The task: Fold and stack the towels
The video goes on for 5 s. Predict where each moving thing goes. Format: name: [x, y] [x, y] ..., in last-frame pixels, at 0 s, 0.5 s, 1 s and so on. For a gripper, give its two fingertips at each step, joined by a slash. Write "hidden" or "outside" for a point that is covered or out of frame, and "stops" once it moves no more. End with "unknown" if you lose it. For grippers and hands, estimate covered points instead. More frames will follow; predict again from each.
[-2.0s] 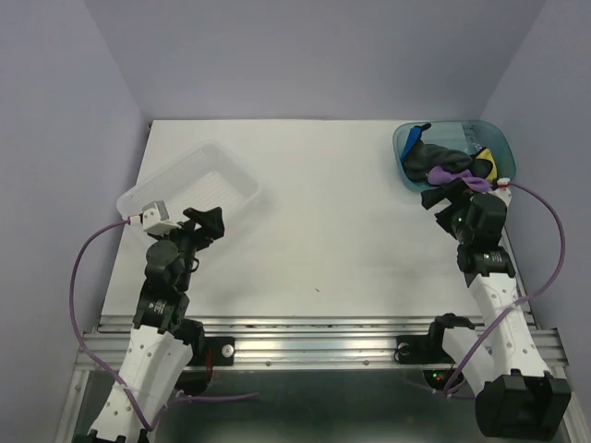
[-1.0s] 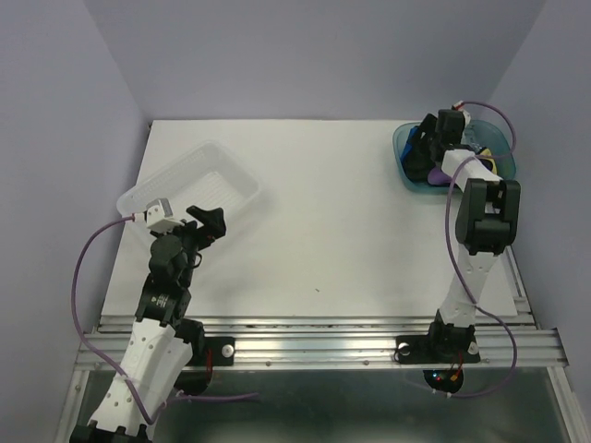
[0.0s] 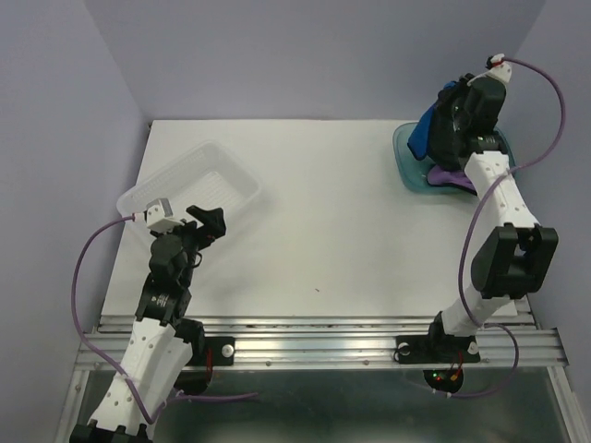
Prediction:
blue towel: [436, 129] [403, 153] [357, 212] [348, 248] [349, 258] [349, 258] [348, 256] [339, 246] [341, 234] [340, 246] [340, 246]
robot's left gripper: [194, 221]/[219, 209] [195, 221]/[220, 209] [205, 223]/[230, 212] [252, 239]/[277, 234] [293, 221]/[317, 223] [300, 228]/[321, 232] [315, 232]/[315, 232] [304, 220]/[304, 220] [289, 233]/[289, 233] [288, 207]/[315, 204] [290, 226]/[318, 227]
robot's right gripper: [443, 93]/[443, 93] [416, 74]/[416, 74] [377, 138]/[377, 138] [382, 219]/[406, 233] [388, 215]/[415, 228] [386, 216]/[412, 229] [378, 226]/[395, 235] [385, 215]/[385, 215] [403, 218]/[403, 218] [385, 219]/[395, 224] [385, 216]/[410, 228]

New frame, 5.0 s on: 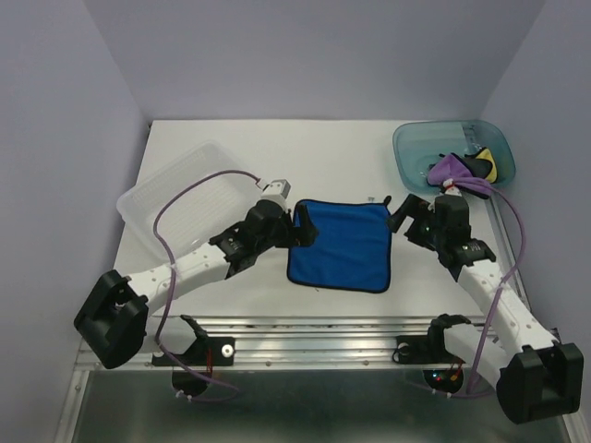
robot's left gripper: [290, 231]/[317, 231] [282, 268]/[304, 264] [286, 270]/[298, 268] [295, 267]/[295, 267] [292, 271]/[292, 271] [288, 275]/[288, 275] [288, 275]/[288, 275] [290, 276]/[290, 276] [293, 257]/[293, 257] [289, 246]/[289, 246] [283, 218]/[283, 218]
robot's right gripper: [384, 221]/[409, 232] [381, 253]/[406, 266] [381, 254]/[406, 267] [380, 254]/[406, 267] [370, 268]/[399, 276] [373, 282]/[398, 287] [378, 283]/[392, 287] [381, 283]/[382, 283] [379, 255]/[379, 255] [396, 245]/[396, 245] [394, 220]/[394, 220]

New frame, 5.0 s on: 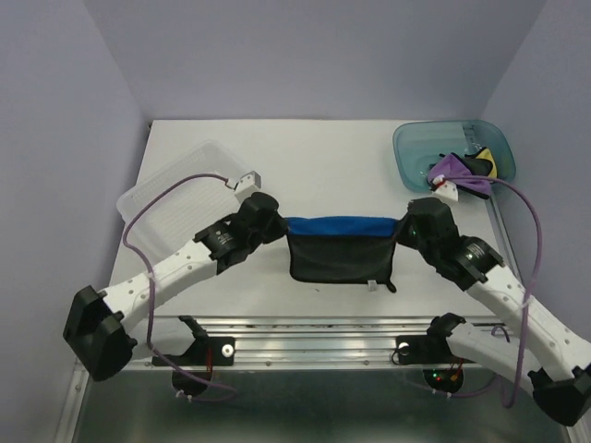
blue towel: [341, 249] [337, 223] [337, 227] [337, 233] stops
robot's left gripper: [286, 222]/[286, 222] [292, 187]/[292, 187] [290, 199]/[290, 199] [290, 219]/[290, 219] [290, 221]/[290, 221] [290, 227]/[290, 227] [287, 231]/[293, 230] [282, 231]/[299, 229] [285, 220]/[304, 217] [291, 225]/[296, 224] [297, 226]/[298, 226]
robot's right gripper: [397, 223]/[397, 223] [395, 201]/[395, 201] [390, 205]/[390, 205] [389, 230]/[389, 230] [386, 240]/[386, 240] [385, 248]/[385, 248] [383, 251]/[386, 252] [381, 245]/[398, 252] [380, 246]/[396, 253] [380, 244]/[390, 248] [387, 246]/[387, 246]

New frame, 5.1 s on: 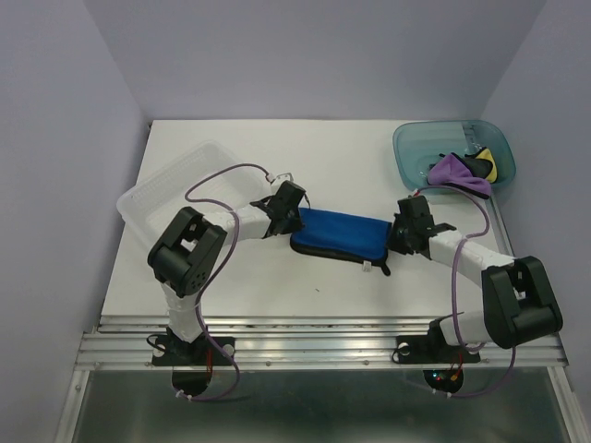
blue towel: [341, 236] [343, 238] [338, 239] [334, 239] stops
robot's left gripper: [297, 227]/[298, 227] [303, 231]/[304, 231] [305, 233]/[307, 232] [309, 234]/[310, 233] [309, 235]/[310, 235] [309, 235]/[310, 235] [305, 237]/[309, 237] [291, 236]/[309, 232] [292, 231]/[318, 228] [300, 225]/[322, 225] [315, 226]/[320, 226]
robot's right gripper: [387, 245]/[387, 245] [386, 238]/[386, 238] [365, 234]/[365, 234] [332, 230]/[332, 230] [320, 227]/[320, 227] [311, 231]/[311, 231] [309, 233]/[311, 233] [303, 227]/[319, 230] [327, 201]/[354, 208] [347, 218]/[376, 224] [361, 219]/[391, 227]

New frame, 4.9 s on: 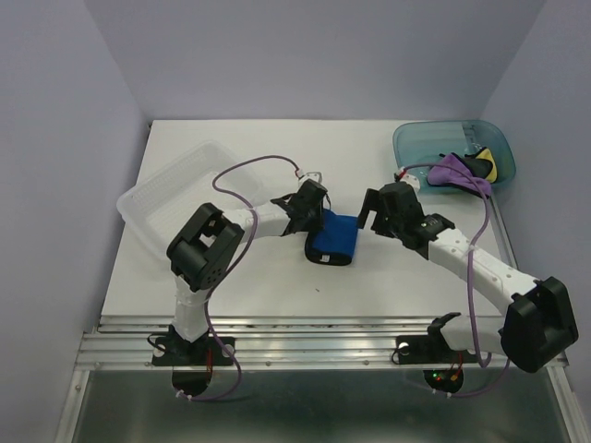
blue towel: [331, 238] [329, 237] [312, 223] [280, 195] [238, 164] [232, 170] [230, 180] [231, 187] [229, 195] [227, 197] [225, 198]
robot's left gripper: [313, 225]/[321, 225] [318, 226]/[318, 226] [310, 207]/[310, 207] [277, 179]/[277, 179] [232, 145]/[232, 145] [220, 149]/[220, 149] [219, 160]/[219, 160] [220, 172]/[220, 172] [216, 187]/[216, 187] [213, 196]/[213, 196] [209, 202]/[214, 196]
robot's right gripper: [359, 218]/[389, 226] [367, 219]/[397, 228] [372, 220]/[402, 229] [375, 217]/[404, 226] [374, 215]/[404, 225] [373, 217]/[403, 227] stops

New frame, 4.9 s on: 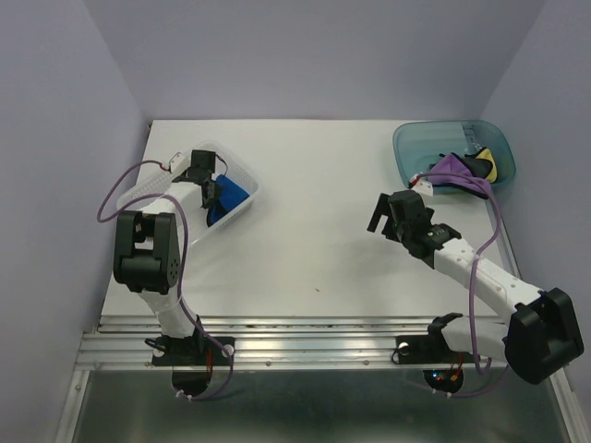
purple towel: [459, 174] [459, 174] [459, 174] [459, 174] [459, 174] [459, 174] [459, 174] [458, 175] [459, 175] [454, 155] [375, 140]
robot's left gripper: [211, 200]/[213, 197] [197, 200]/[215, 182] [211, 185]/[233, 169] [212, 189]/[222, 181] [205, 198]/[214, 191] [191, 168]/[215, 150] [185, 183]/[211, 169] [190, 189]/[216, 175] [191, 191]/[216, 176] [190, 189]/[216, 175] [204, 188]/[228, 176]
robot's right gripper: [374, 220]/[404, 230] [374, 220]/[404, 229] [377, 218]/[407, 228] [378, 219]/[408, 228] [378, 219]/[409, 229] [379, 212]/[410, 222] [427, 153]/[455, 169] [430, 172]/[457, 179] [448, 178]/[456, 180] [451, 152]/[452, 153] [386, 107]/[388, 107]

